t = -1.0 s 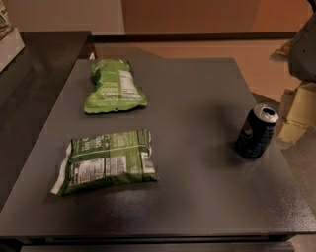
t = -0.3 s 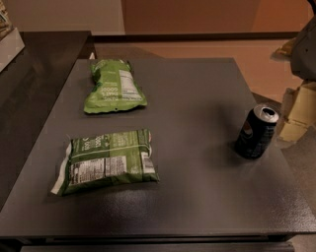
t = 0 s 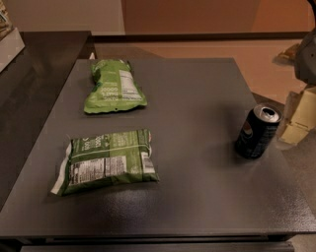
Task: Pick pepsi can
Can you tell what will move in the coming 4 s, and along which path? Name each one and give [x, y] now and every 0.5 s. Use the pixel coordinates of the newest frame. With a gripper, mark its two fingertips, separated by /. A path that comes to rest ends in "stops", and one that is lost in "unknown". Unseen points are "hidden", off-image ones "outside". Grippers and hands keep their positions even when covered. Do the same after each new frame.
blue Pepsi can: [257, 132] [257, 132] [257, 132] [257, 132] [257, 132] [255, 129] [250, 120] [244, 106] [236, 79]
robot gripper: [282, 147]/[275, 61] [278, 153]/[270, 72] [274, 161]/[265, 83] [273, 162]/[264, 87] [268, 151]/[261, 97] [261, 137]/[256, 105] [256, 128]/[251, 97] [250, 113]/[246, 82] [242, 86]/[239, 55]

